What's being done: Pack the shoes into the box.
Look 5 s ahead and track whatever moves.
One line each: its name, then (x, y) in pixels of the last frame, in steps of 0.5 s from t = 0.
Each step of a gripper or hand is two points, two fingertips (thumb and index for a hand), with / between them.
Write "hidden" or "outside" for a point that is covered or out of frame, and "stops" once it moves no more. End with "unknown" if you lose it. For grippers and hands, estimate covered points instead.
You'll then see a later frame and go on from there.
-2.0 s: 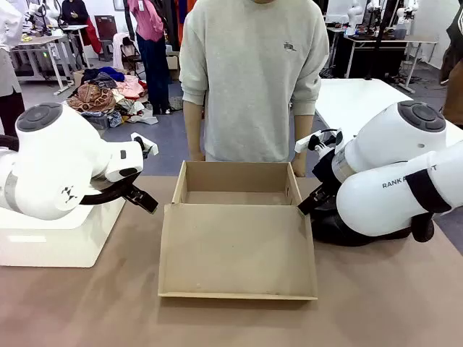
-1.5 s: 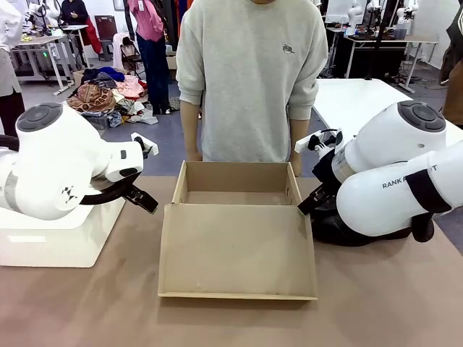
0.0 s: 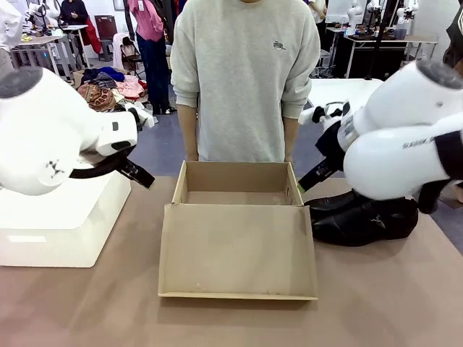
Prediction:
white tissue paper: (51, 192) (51, 192) (51, 192) (51, 192) (51, 192) (51, 192) (51, 192) (48, 150) (116, 76) (194, 93) (221, 147)
hand on the left: (198, 166)/(193, 174) (192, 167)/(188, 175) (188, 167)/(182, 176) (187, 167)/(181, 176) (170, 156)/(163, 165) (127, 129)/(119, 137) (41, 179)/(46, 188) (47, 100)/(41, 105) outside (154, 94)/(158, 108) (160, 112)/(163, 127)
hand on the right: (284, 166)/(287, 174) (278, 167)/(281, 175) (275, 167)/(277, 176) (274, 167)/(277, 176) (275, 167)/(277, 176) (276, 167)/(278, 176) (279, 165)/(281, 173) (266, 152)/(266, 160) (186, 97)/(172, 111) (239, 118)/(231, 130) (273, 152)/(269, 166)
robot's left gripper: (152, 189)/(127, 175) (138, 164)/(112, 147) (131, 156)/(110, 135) (123, 149)/(110, 127) (115, 138)/(105, 116) stops
robot's right gripper: (326, 175)/(302, 190) (336, 149)/(312, 166) (342, 136)/(321, 153) (338, 125)/(326, 144) (332, 117)/(326, 135) (333, 116)/(326, 134) (334, 116)/(326, 134) (338, 116)/(332, 135) (362, 115)/(366, 136) (382, 119)/(394, 140) (384, 133)/(395, 153)

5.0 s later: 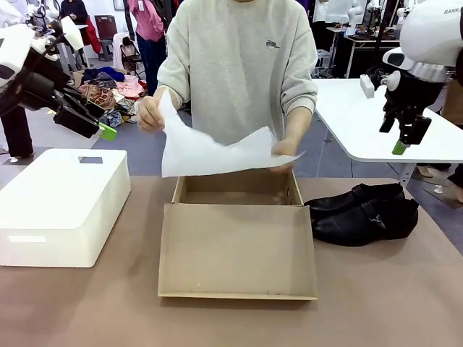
white tissue paper: (221, 147) (232, 178) (239, 207) (237, 217) (240, 222) (238, 215) (239, 214) (238, 214) (239, 218) stops
hand on the left: (160, 112)/(163, 127) (188, 122)/(190, 133) (208, 137)/(211, 147) (205, 155)/(200, 173) (220, 221)/(213, 240) (251, 238)/(244, 264) (278, 264)/(277, 287) (280, 265)/(278, 282) (300, 247)/(287, 280) (302, 231)/(291, 264) (296, 214)/(287, 246)
hand on the right: (273, 152)/(269, 166) (285, 190)/(288, 196) (294, 220)/(304, 220) (292, 215)/(303, 216) (239, 192)/(244, 202) (236, 196)/(238, 206) (249, 191)/(251, 200) (255, 197)/(259, 206) (250, 195)/(258, 205) (268, 193)/(279, 203) (280, 188)/(293, 199)
robot's right gripper: (384, 133)/(395, 153) (383, 132)/(394, 152) (381, 137)/(391, 157) (382, 149)/(392, 169) (381, 160)/(389, 179) (374, 166)/(382, 184) (374, 168)/(381, 185) (373, 176)/(381, 193) (371, 181)/(380, 197) (373, 187)/(379, 197) (374, 192)/(376, 195)

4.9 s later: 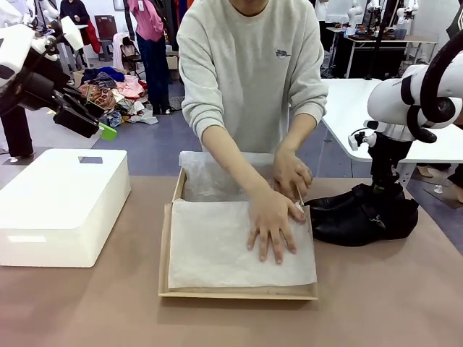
black leather shoe: (358, 202) (359, 197) (360, 191) (364, 184) (372, 174) (378, 158) (369, 142) (340, 137) (306, 142) (295, 146) (288, 147)
hand on the left: (304, 219)/(294, 252) (264, 195)/(259, 219) (224, 171)/(225, 185) (207, 164)/(209, 175) (217, 157)/(211, 168) (192, 156)/(186, 160) (203, 158)/(197, 161) (202, 159)/(198, 163) outside outside outside
hand on the right: (282, 191)/(297, 202) (273, 179)/(280, 188) (263, 166)/(263, 175) (260, 164)/(257, 174) (260, 164)/(268, 173) (292, 164)/(300, 170) (299, 169)/(304, 173) (292, 165)/(295, 169) outside outside outside
robot's right gripper: (374, 191)/(377, 196) (375, 193)/(376, 193) (377, 185)/(377, 186) (382, 173)/(382, 174) (391, 163)/(391, 163) (398, 148)/(398, 148) (390, 130)/(391, 130) (361, 124)/(362, 125) (327, 129)/(327, 130) (319, 132)/(319, 133) (316, 134)/(316, 134)

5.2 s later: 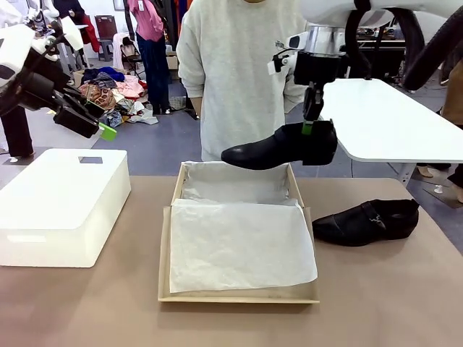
white tissue paper: (240, 226) (240, 226) (240, 226) (240, 226) (240, 226) (237, 223) (235, 219) stops
black leather shoe: (285, 147) (260, 159) (248, 171) (242, 184) (239, 193) (239, 198) (239, 204) stops
hand on the left: outside outside outside outside outside outside outside outside outside (221, 144)/(211, 153) (231, 160)/(221, 168)
hand on the right: outside outside outside outside outside outside outside outside outside (293, 168)/(297, 176) (282, 152)/(285, 160)
robot's right gripper: (304, 134)/(304, 134) (280, 148)/(280, 148) (270, 158)/(270, 158) (263, 170)/(263, 171) (261, 180)/(261, 181) (259, 187)/(259, 188) (259, 191)/(260, 194) (260, 173)/(260, 182) (265, 161)/(266, 174) (282, 145)/(284, 158) (321, 136)/(330, 150)

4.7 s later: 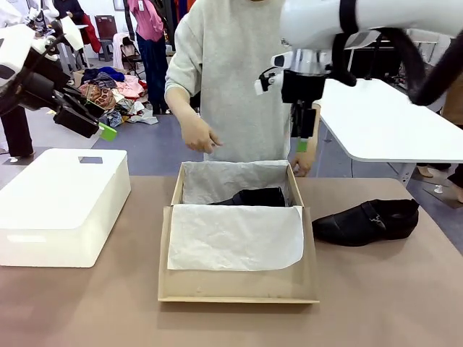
white tissue paper: (236, 216) (236, 217) (237, 217) (237, 217) (237, 217) (237, 217) (236, 214) (235, 202) (237, 199) (237, 219) (237, 218)
black leather shoe: (239, 207) (239, 205) (238, 200) (236, 191) (235, 187) (237, 192) (238, 195) (238, 195) (238, 195) hidden hidden
hand on the left: (221, 144)/(211, 153) (238, 171)/(228, 179) (242, 185)/(235, 193) (225, 178)/(226, 189) (211, 170)/(213, 184) (200, 161)/(194, 178) (192, 148)/(181, 165) (192, 127)/(189, 137) (194, 147)/(196, 153) (226, 177)/(219, 196) (232, 182)/(220, 203)
hand on the right: (293, 168)/(297, 176) (274, 142)/(277, 149) (260, 135)/(261, 143) (255, 159)/(250, 171) (254, 171)/(248, 184) (260, 166)/(259, 176) (266, 160)/(268, 167) (273, 153)/(272, 158) (274, 164)/(283, 164) (252, 184)/(258, 197) (251, 195)/(257, 206)
robot's right gripper: (296, 138)/(299, 152) (336, 136)/(347, 151) (360, 146)/(369, 163) (365, 152)/(376, 170) (365, 151)/(375, 169) (377, 155)/(387, 172) (387, 163)/(397, 181) (390, 178)/(402, 197) (388, 188)/(398, 206) (387, 188)/(397, 206) (385, 191)/(396, 208)

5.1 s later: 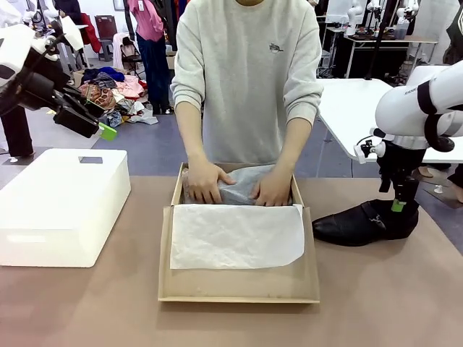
black leather shoe: (368, 223) (368, 223) (368, 223) (368, 222) (368, 220) (368, 218) (369, 198) (370, 177) (371, 171) (362, 158) (343, 150)
hand on the left: (234, 183)/(220, 203) (229, 172)/(218, 194) (209, 144)/(203, 155) outside outside outside outside outside outside outside outside
hand on the right: (252, 197)/(258, 207) (254, 192)/(260, 204) (286, 171)/(290, 179) outside outside outside outside outside outside outside outside
robot's right gripper: (385, 193)/(395, 210) (382, 195)/(392, 212) (379, 198)/(390, 214) (381, 206)/(388, 216) (386, 212)/(387, 213) (389, 210)/(390, 211) (399, 189)/(399, 189) (400, 172)/(400, 172) (398, 172)/(398, 173) (392, 166)/(391, 167) (371, 152)/(370, 152)

